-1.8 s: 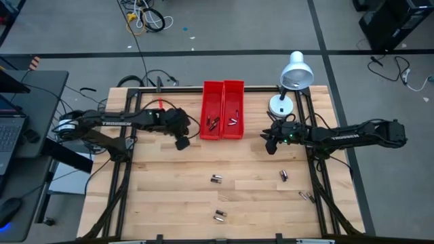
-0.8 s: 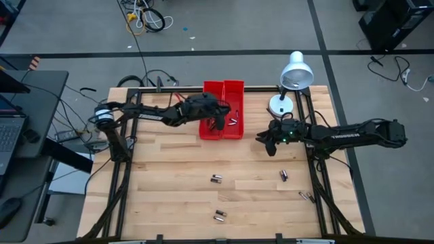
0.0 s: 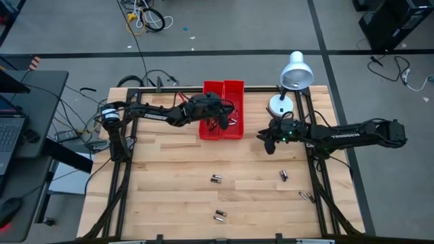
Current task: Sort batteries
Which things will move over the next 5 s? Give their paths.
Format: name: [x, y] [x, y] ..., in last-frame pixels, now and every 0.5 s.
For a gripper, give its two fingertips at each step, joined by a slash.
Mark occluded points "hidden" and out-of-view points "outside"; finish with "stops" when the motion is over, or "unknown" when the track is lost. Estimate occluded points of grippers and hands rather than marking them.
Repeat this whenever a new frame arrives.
robot's left gripper: [234, 107]/[234, 108] [230, 107]/[230, 108] [227, 109]/[227, 110] [228, 107]/[232, 113] [221, 101]/[223, 105] [213, 122]/[214, 125] [208, 127]/[209, 129] stops
robot's right gripper: [256, 136]/[258, 133] [256, 137]/[257, 134] [256, 130]/[258, 127] [253, 129]/[255, 127] [272, 125]/[275, 123] [279, 136]/[282, 134] [279, 138]/[282, 136] [278, 138]/[278, 137] [263, 130]/[263, 130] [238, 118]/[239, 117] [235, 112]/[238, 109]

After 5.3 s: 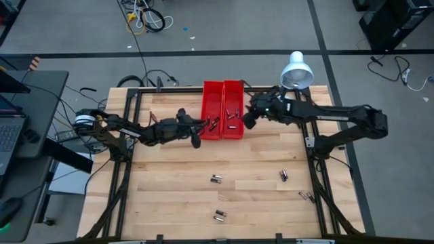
robot's right gripper: [246, 106]/[249, 103] [270, 112]/[274, 110] [283, 123]/[288, 121] [293, 137]/[297, 135] [295, 137]/[299, 136] [282, 138]/[286, 136] [261, 144]/[264, 142] [261, 146]/[264, 145] [274, 136]/[277, 135] [292, 124]/[293, 123] [299, 121]/[299, 121]

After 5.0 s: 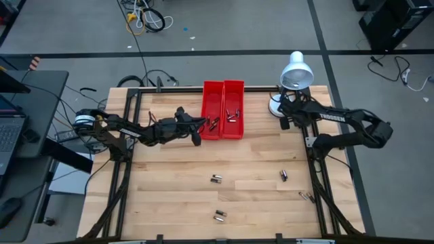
robot's right gripper: [299, 121]/[299, 121] [294, 126]/[295, 126] [284, 132]/[285, 131] [290, 141]/[297, 140] [292, 148]/[299, 144] [294, 155]/[300, 151] [285, 144]/[290, 140] [294, 141]/[299, 136] [296, 144]/[299, 139] [290, 141]/[291, 140] [266, 133]/[267, 132]

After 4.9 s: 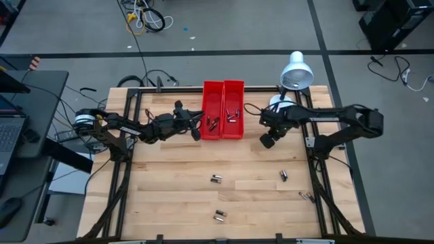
red plastic bin: [212, 110] [212, 110] [212, 110] [212, 110] [204, 119] [199, 125] stops
robot's left gripper: [205, 111]/[205, 113] [205, 111]/[205, 113] [205, 111]/[205, 112] [206, 118]/[206, 119] [207, 150]/[207, 151] [206, 158]/[206, 160] [205, 156]/[205, 157] [201, 151]/[201, 152] [201, 144]/[201, 146] [202, 142]/[202, 144] [209, 135]/[210, 136]
robot's right gripper: [272, 137]/[273, 136] [248, 120]/[249, 119] [216, 113]/[217, 112] [212, 113]/[216, 109] [214, 136]/[218, 130] [221, 155]/[224, 148] [225, 150]/[229, 144] [223, 141]/[227, 136] [220, 132]/[221, 131] [218, 136]/[218, 136] [220, 136]/[220, 136]

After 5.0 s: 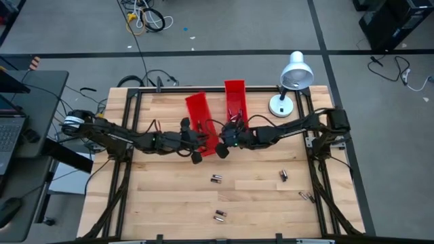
robot's left gripper: [209, 135]/[210, 136] [200, 132]/[200, 133] [183, 136]/[184, 137] [192, 130]/[193, 131] [195, 113]/[196, 114] [186, 113]/[187, 114] [190, 145]/[190, 145] [199, 161]/[199, 161] [199, 139]/[199, 139] [191, 139]/[191, 139] [192, 144]/[192, 144]
robot's right gripper: [220, 136]/[220, 136] [242, 124]/[242, 124] [259, 110]/[259, 110] [253, 112]/[253, 112] [244, 113]/[244, 113] [244, 124]/[244, 124] [246, 141]/[246, 141] [245, 153]/[245, 153] [243, 148]/[243, 148] [228, 156]/[228, 156] [212, 147]/[212, 147]

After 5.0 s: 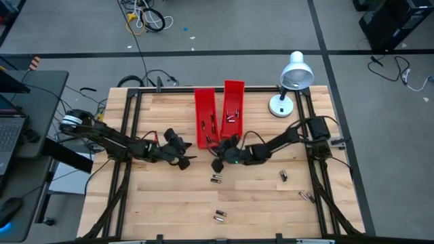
red plastic bin: [207, 118] [205, 110] [205, 110] [205, 110] [205, 110] [205, 110] stops
red plastic bin: [233, 110] [235, 109] [235, 109] [232, 109] [229, 110] [227, 111] [223, 115] stops
silver battery: [227, 113] [229, 113] [229, 113] [226, 114] [223, 115] [225, 114] [218, 117] stops
black and copper battery: [212, 118] [211, 109] [211, 109] [211, 109] [211, 109] [210, 109] [203, 111] [196, 113] stops
silver battery: [217, 176] [217, 176] [217, 176] [217, 176] [217, 176] [217, 176] [217, 176] [218, 175] [224, 170] [231, 164] [240, 159]
black and copper battery: [216, 181] [216, 181] [216, 181] [216, 181] [216, 181] [216, 181] [216, 181] [216, 181] [220, 179] [223, 177] [228, 176]
robot's left gripper: [192, 144]/[192, 144] [192, 143]/[192, 143] [193, 147]/[193, 147] [194, 160]/[194, 160] [196, 162]/[196, 162] [200, 167]/[200, 167] [203, 170]/[203, 170] [209, 175]/[209, 177] [216, 179]/[215, 187] [217, 177]/[217, 184] [226, 170]/[225, 183]
robot's right gripper: [212, 147]/[212, 147] [209, 149]/[209, 149] [237, 117]/[237, 117] [249, 100]/[249, 100] [236, 99]/[236, 99] [240, 108]/[240, 108] [235, 111]/[235, 111] [241, 119]/[241, 119] [247, 143]/[247, 143] [248, 153]/[248, 153] [254, 162]/[254, 162]

